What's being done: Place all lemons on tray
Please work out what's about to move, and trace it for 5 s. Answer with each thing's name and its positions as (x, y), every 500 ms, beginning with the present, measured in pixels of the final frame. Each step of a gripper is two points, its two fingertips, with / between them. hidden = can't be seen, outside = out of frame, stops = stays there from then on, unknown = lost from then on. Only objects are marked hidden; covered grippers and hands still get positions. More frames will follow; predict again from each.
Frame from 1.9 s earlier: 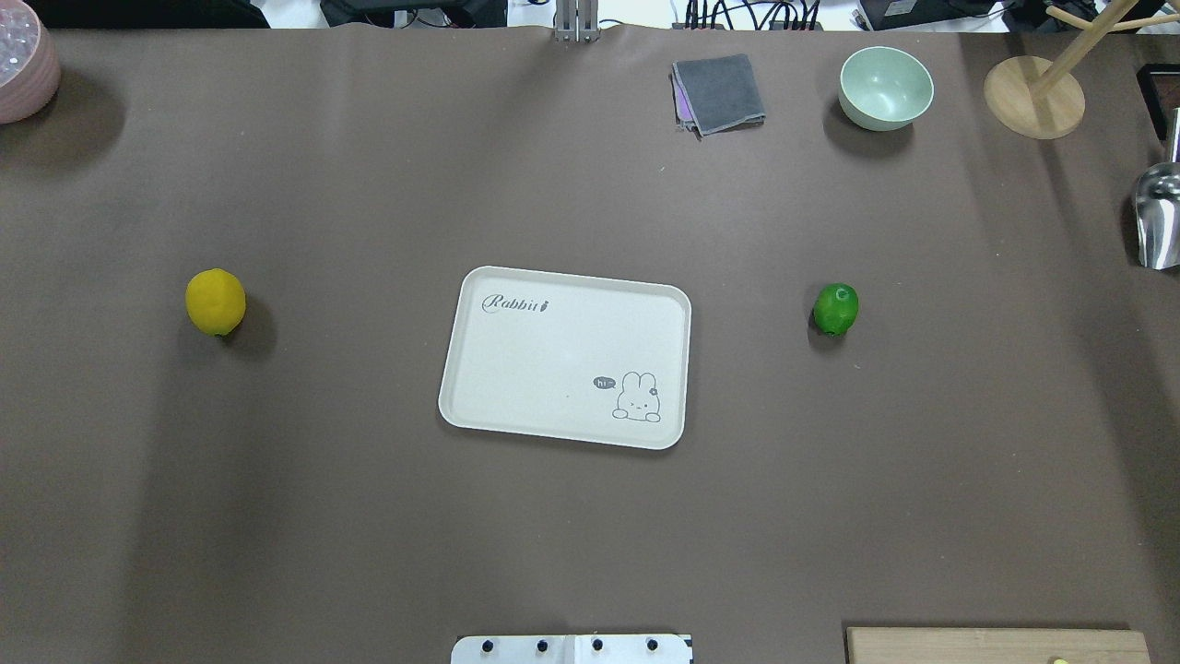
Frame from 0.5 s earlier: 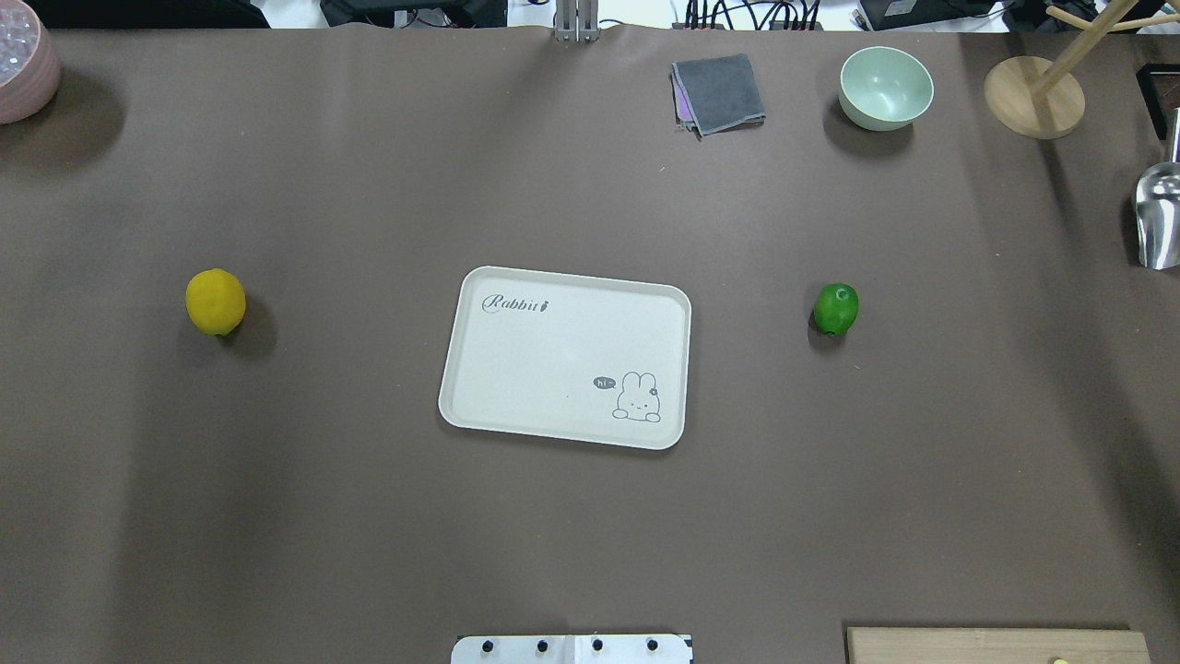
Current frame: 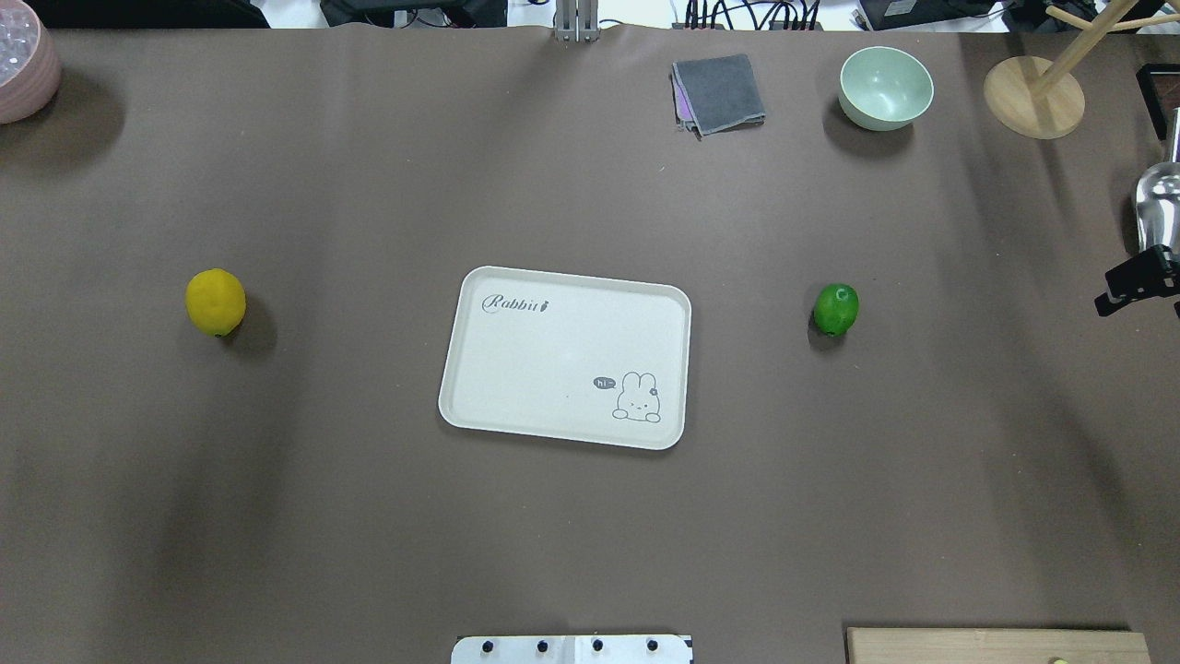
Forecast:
yellow lemon: (216, 303) (216, 303) (216, 303) (216, 303) (216, 303) (216, 303) (216, 303) (217, 303) (218, 300) (207, 289) (219, 260)
green lemon: (835, 308) (835, 308) (836, 308) (837, 308) (838, 308) (838, 309) (834, 309) (814, 301) (742, 311) (670, 328) (646, 327)
robot's left gripper: outside outside/(63, 255) (92, 228)/(176, 221) (119, 246)/(198, 242) (140, 273)/(212, 267) (168, 296)/(237, 286) (177, 306)/(243, 296) (197, 309)/(243, 301) (200, 308)/(245, 300) (185, 295)/(233, 287) (189, 266)/(242, 259)
robot's right gripper: (1100, 310)/(1174, 313) (971, 307)/(1045, 312) (859, 313)/(929, 315) (817, 314)/(881, 312) (813, 318)/(874, 317) (814, 317)/(860, 316) (810, 314)/(848, 313) (795, 306)/(831, 305) (717, 314)/(753, 313) (644, 331)/(680, 328) (624, 331)/(666, 327)

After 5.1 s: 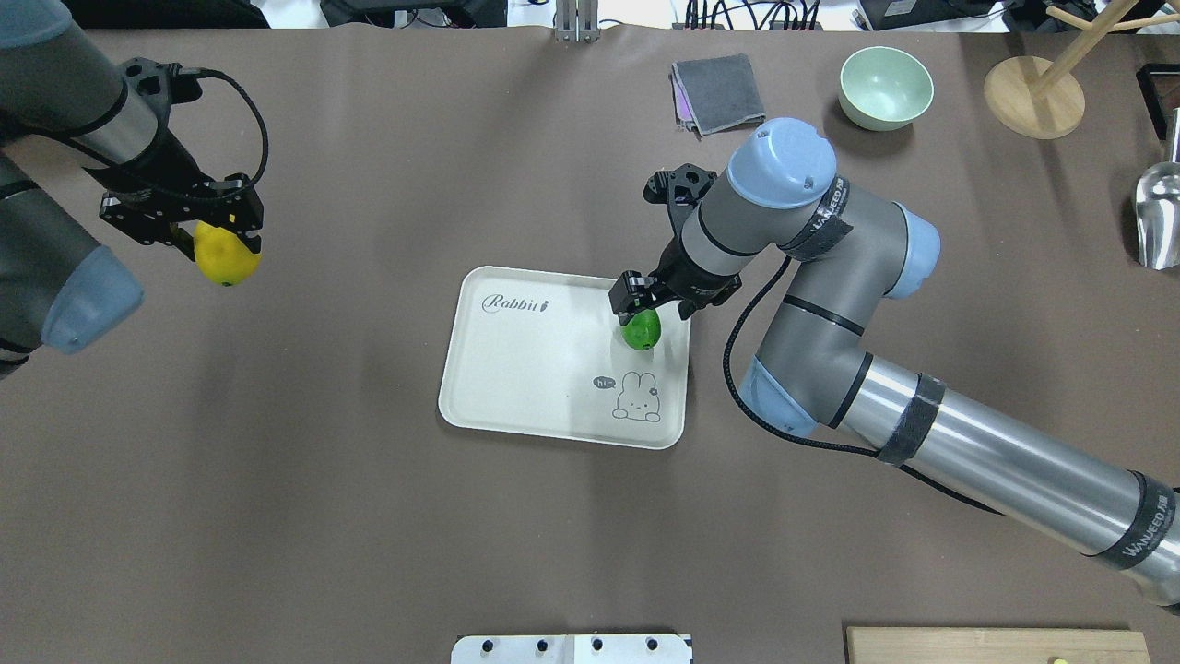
yellow lemon: (225, 251) (322, 258) (419, 264) (465, 295) (501, 331) (533, 361) stops
robot's left gripper: (204, 254)/(257, 247) (274, 220)/(328, 212) (391, 258)/(444, 248) (483, 313)/(534, 303) (509, 357)/(557, 347) (509, 367)/(557, 358) (489, 344)/(558, 331) (376, 282)/(449, 269) (177, 261)/(254, 257) outside/(67, 277) outside
robot's right gripper: (624, 320)/(679, 315) (669, 266)/(731, 264) (772, 287)/(827, 273) (882, 319)/(933, 299) (1001, 348)/(1061, 322) (1136, 328)/outside outside outside outside outside outside

